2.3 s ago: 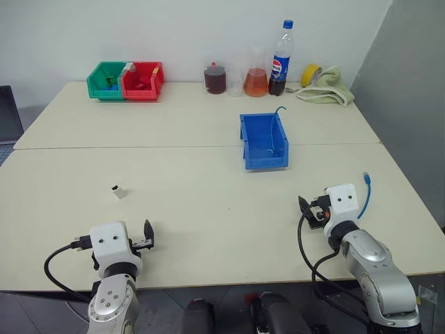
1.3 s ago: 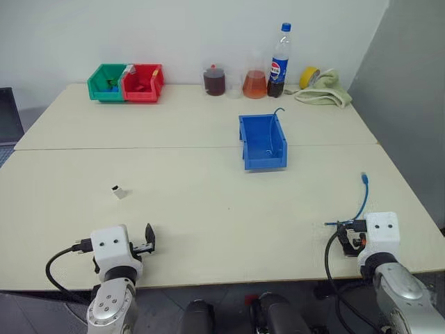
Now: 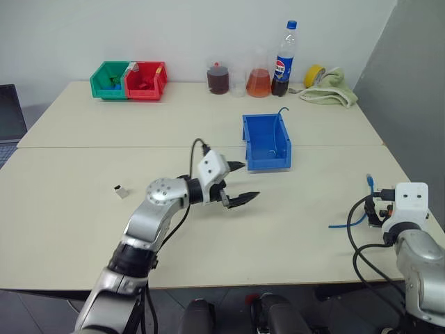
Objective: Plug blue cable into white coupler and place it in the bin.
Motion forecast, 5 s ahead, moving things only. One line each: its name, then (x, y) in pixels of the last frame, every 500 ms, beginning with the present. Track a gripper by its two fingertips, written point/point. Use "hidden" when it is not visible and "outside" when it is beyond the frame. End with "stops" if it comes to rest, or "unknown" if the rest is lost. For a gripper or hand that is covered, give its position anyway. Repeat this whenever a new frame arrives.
blue ethernet cable: (361, 210) (361, 210) (361, 210) (365, 209) (348, 200) (275, 198) (232, 204) (231, 208) stops
left gripper: (245, 165)/(260, 192) (274, 169)/(280, 201) (271, 174)/(277, 205) (266, 174)/(273, 205) (237, 188)/(249, 217) (181, 220)/(208, 235) (149, 235)/(185, 238) (152, 232)/(188, 235) (150, 226)/(182, 240) (166, 214)/(186, 233) (183, 202)/(190, 226)
right gripper: (367, 198)/(403, 195) (366, 191)/(394, 183) (360, 193)/(381, 184) (358, 195)/(368, 189) (328, 184)/(331, 181) (249, 187)/(250, 184) (208, 199)/(209, 196) (205, 211)/(206, 199) (219, 200)/(225, 175) (232, 208)/(239, 181) (246, 216)/(254, 187)

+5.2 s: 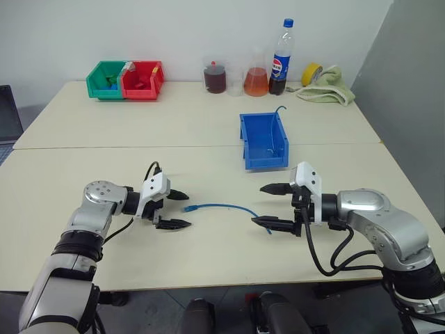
blue ethernet cable: (231, 208) (231, 209) (231, 209) (235, 203) (263, 128) (278, 97) (293, 95) (299, 102) (299, 104) stops
left gripper: (189, 198)/(192, 223) (187, 203)/(188, 220) (184, 209)/(185, 215) (188, 206)/(191, 211) (213, 168)/(216, 170) (230, 160)/(232, 161) (238, 161)/(240, 163) (241, 166)/(243, 167) (241, 167)/(243, 169) stops
right gripper: (251, 219)/(259, 189) (252, 216)/(261, 187) (252, 214)/(261, 186) (254, 214)/(263, 185) (254, 200)/(264, 178) (254, 157)/(261, 160) (247, 155)/(252, 158) (246, 154)/(250, 156) stops

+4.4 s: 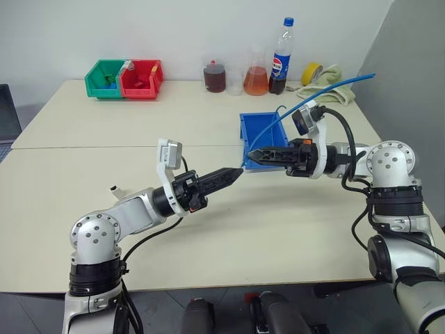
blue ethernet cable: (300, 105) (297, 106) (297, 106) (296, 106) (288, 111) (286, 111) (287, 111) (289, 110) (294, 109) stops
left gripper: (241, 168)/(243, 170) (240, 170)/(242, 172) (229, 175)/(234, 177) (176, 197)/(194, 200) (92, 207)/(127, 209) (93, 205)/(130, 206) (95, 205)/(129, 203) (106, 194)/(134, 201) (111, 192)/(135, 205) (107, 187)/(130, 202) (113, 185)/(132, 202)
right gripper: (247, 154)/(250, 156) (246, 154)/(248, 155) (246, 154)/(247, 155) (246, 151)/(247, 152) (240, 154)/(242, 155) (239, 155)/(241, 156) (240, 156)/(242, 157) (242, 155)/(243, 156) (245, 153)/(247, 154) stops

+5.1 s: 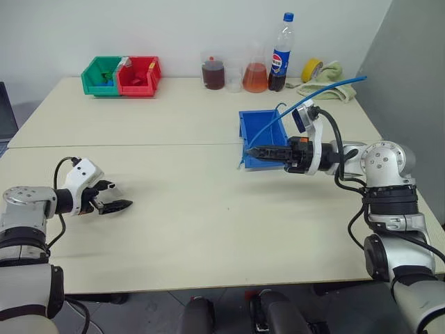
blue ethernet cable: (293, 107) (296, 107) (296, 107) (296, 108) (293, 111) (295, 110) (294, 111) (295, 111) (297, 115) stops
white coupler: (116, 191) (116, 193) (145, 195) (174, 198) (191, 208) (194, 209) stops
left gripper: (115, 184)/(133, 202) (115, 189)/(128, 201) (145, 191)/(155, 203) (174, 194)/(182, 205) (191, 203)/(196, 215) (193, 204)/(197, 217) (194, 202)/(197, 222) (191, 203)/(200, 229) (185, 207)/(211, 223) (180, 210)/(209, 215) (179, 209)/(207, 211)
right gripper: (245, 152)/(246, 152) (247, 151)/(248, 152) (247, 151)/(248, 152) (247, 152)/(248, 152) (245, 153)/(246, 154) (246, 152)/(247, 153) (245, 153)/(247, 153) (246, 154)/(247, 155) (249, 158)/(250, 159) stops

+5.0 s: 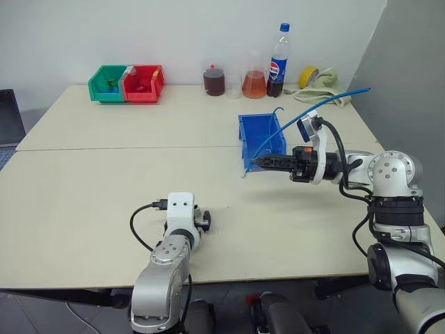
blue ethernet cable: (298, 117) (298, 117) (299, 114) (294, 112) (272, 136) (243, 166) (236, 178) (233, 187) (234, 191) (234, 193) (228, 197)
white coupler: (195, 211) hidden (189, 203) (204, 215) (204, 214) (206, 214) (205, 214) (204, 216) stops
left gripper: (179, 209)/(207, 211) (189, 209)/(200, 211) (185, 200)/(193, 207) (203, 212)/(211, 223) (204, 210)/(210, 221) (205, 209)/(211, 221) (204, 209)/(210, 221) (204, 212)/(209, 223) stops
right gripper: (251, 161)/(252, 161) (251, 160)/(252, 161) (250, 157)/(252, 158) (247, 156)/(248, 157) (230, 173)/(231, 172) (211, 195)/(211, 191) (202, 201)/(203, 198) (203, 205)/(204, 202) (203, 207)/(204, 204) stops

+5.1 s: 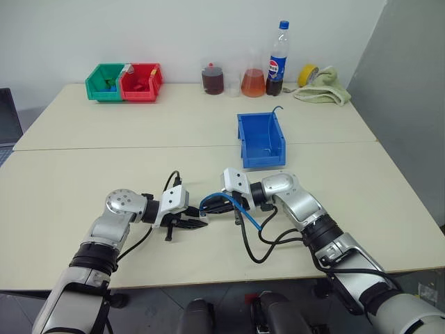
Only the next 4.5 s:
blue ethernet cable: (227, 198) (227, 199) (225, 198) (227, 197) (239, 180) (276, 118) (276, 101) (269, 113) (256, 120) (254, 110)
white coupler: (204, 218) (204, 219) (204, 219) (205, 218) (211, 210) (239, 173) (258, 146) stops
left gripper: (203, 214)/(208, 224) (203, 214)/(208, 225) (203, 214)/(208, 226) (201, 211)/(206, 231) (200, 205)/(205, 233) (211, 187)/(227, 214) (222, 178)/(241, 202) (223, 179)/(242, 201) (221, 178)/(241, 200) (224, 175)/(244, 197)
right gripper: (200, 209)/(201, 205) (200, 210)/(201, 207) (200, 210)/(201, 206) (201, 210)/(202, 206) (211, 199)/(211, 195) (245, 154)/(246, 152) (260, 131)/(261, 128) (261, 136)/(263, 133) (258, 137)/(260, 134) (261, 124)/(262, 121)

